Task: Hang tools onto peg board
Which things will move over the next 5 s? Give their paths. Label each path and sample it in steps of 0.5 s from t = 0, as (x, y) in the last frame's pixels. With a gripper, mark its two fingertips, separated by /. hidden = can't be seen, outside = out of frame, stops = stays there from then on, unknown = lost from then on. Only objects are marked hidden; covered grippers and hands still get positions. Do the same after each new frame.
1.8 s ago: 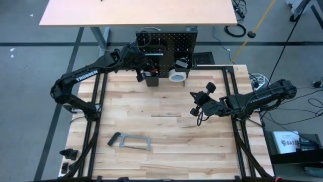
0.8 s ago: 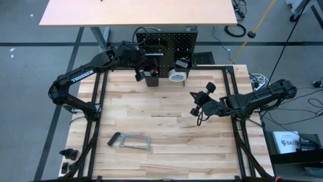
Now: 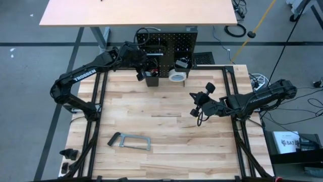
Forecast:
black-framed safety glasses: (152, 63) (153, 63) (153, 63) (154, 63) (151, 61) (150, 62) (153, 73) (152, 85) (151, 97) (151, 102) (152, 102)
robot's left gripper: (146, 62)/(148, 66) (149, 62)/(150, 66) (151, 59)/(153, 63) (152, 61)/(152, 62) (149, 60)/(149, 61) (147, 57)/(148, 57) (151, 73)/(151, 74) (148, 104)/(148, 104) (148, 101)/(148, 101) (154, 104)/(154, 104) (155, 107)/(155, 107)

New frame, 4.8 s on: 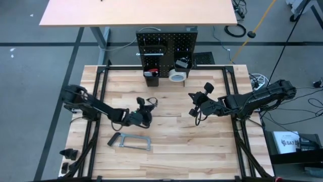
black-framed safety glasses: (152, 102) (151, 102) (150, 102) (153, 103) (160, 102) stops
robot's left gripper: (154, 106)/(154, 106) (155, 107)/(155, 108) (153, 107)/(153, 109) (151, 106)/(151, 110) (140, 117)/(140, 123) (126, 131)/(126, 137) (115, 131)/(116, 137) stops

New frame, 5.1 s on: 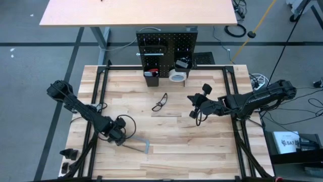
grey hacksaw with black handle: (129, 142) (132, 134) (141, 107) (143, 80) (144, 61) (148, 54) (150, 52) (150, 52) (151, 52) (152, 53) (154, 54)
robot's left gripper: (117, 131)/(119, 134) (119, 125)/(122, 128) (127, 98)/(130, 101) (124, 71)/(127, 74) (124, 46)/(128, 49) (130, 43)/(134, 46) (132, 42)/(136, 45) (132, 41)/(136, 44) (131, 43)/(135, 46) (134, 45)/(138, 48) (134, 46)/(139, 50)

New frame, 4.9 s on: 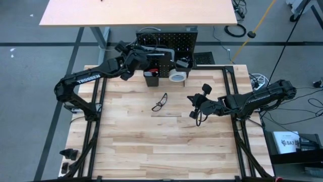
grey hacksaw with black handle: (153, 54) (154, 54) (153, 54) (152, 55) (143, 59) (139, 61) stops
robot's left gripper: (134, 45)/(138, 49) (134, 45)/(140, 50) (133, 46)/(139, 51) (132, 46)/(138, 51) (133, 47)/(138, 52) (127, 50)/(132, 55) (119, 63)/(124, 68) (125, 77)/(130, 80) (126, 76)/(131, 75) (132, 76)/(136, 75) (134, 72)/(138, 71)

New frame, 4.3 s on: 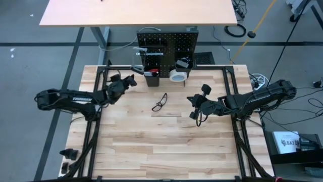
grey hacksaw with black handle: (139, 61) (139, 61) (139, 61) (139, 61) (139, 61) (139, 60) (139, 60) (141, 59) (141, 58) (142, 58) (145, 55)
robot's left gripper: (130, 76)/(134, 75) (134, 74)/(138, 73) (133, 72)/(137, 71) (133, 72)/(137, 71) (132, 71)/(138, 69) (134, 70)/(141, 68) (135, 68)/(140, 67) (135, 67)/(139, 66) (132, 63)/(135, 62) (129, 60)/(133, 60) (129, 51)/(133, 53)

